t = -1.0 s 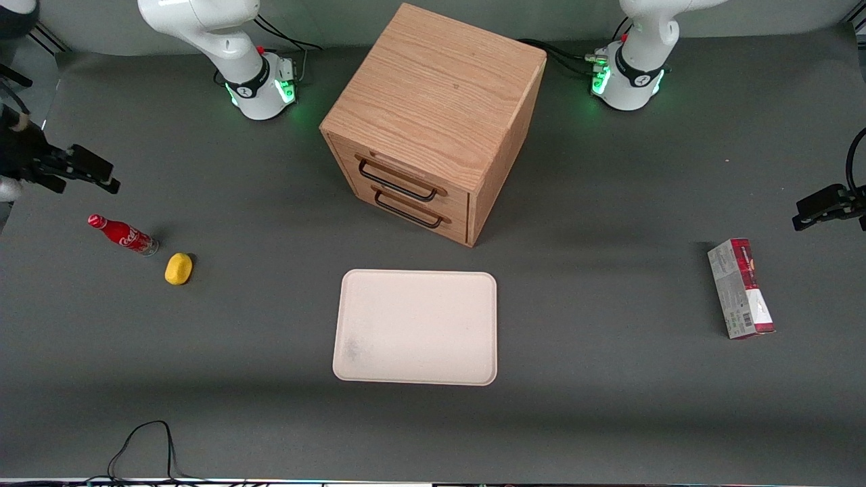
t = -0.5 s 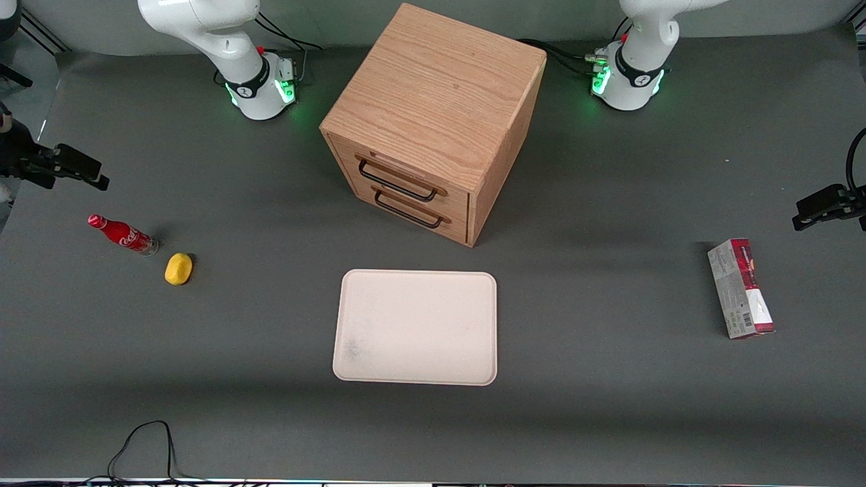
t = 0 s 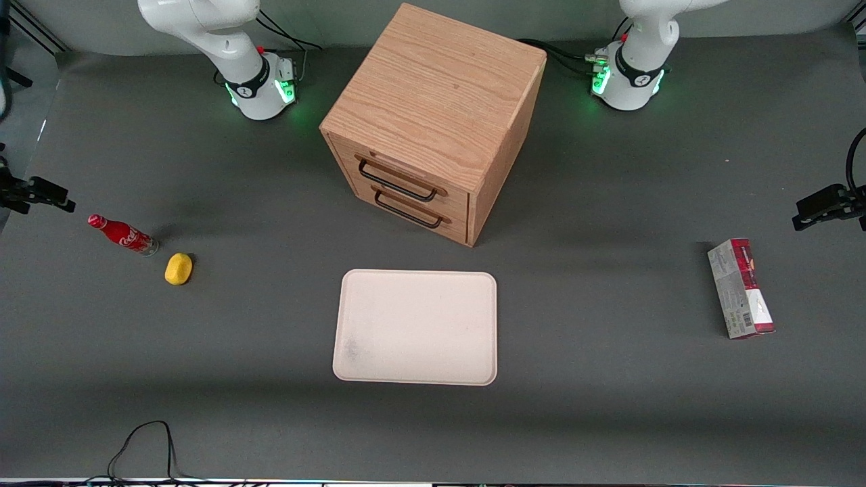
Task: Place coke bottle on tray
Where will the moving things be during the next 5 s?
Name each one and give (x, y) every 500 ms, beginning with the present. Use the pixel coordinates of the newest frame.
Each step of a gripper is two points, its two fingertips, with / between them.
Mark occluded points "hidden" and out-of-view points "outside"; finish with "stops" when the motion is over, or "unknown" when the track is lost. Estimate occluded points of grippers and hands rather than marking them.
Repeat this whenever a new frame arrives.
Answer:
red coke bottle: (126, 237) (126, 237) (127, 238) (133, 244) (139, 250) (176, 269) (253, 304) (330, 339) (357, 352) stops
left gripper: (73, 210)/(73, 203) (98, 217)/(99, 211) (116, 224)/(119, 218) (116, 230)/(120, 223) (116, 235)/(120, 228) (155, 257)/(158, 248) (241, 302)/(244, 286) (328, 346)/(330, 325) (316, 324)/(318, 305) (251, 266)/(253, 253) (204, 225)/(207, 216)

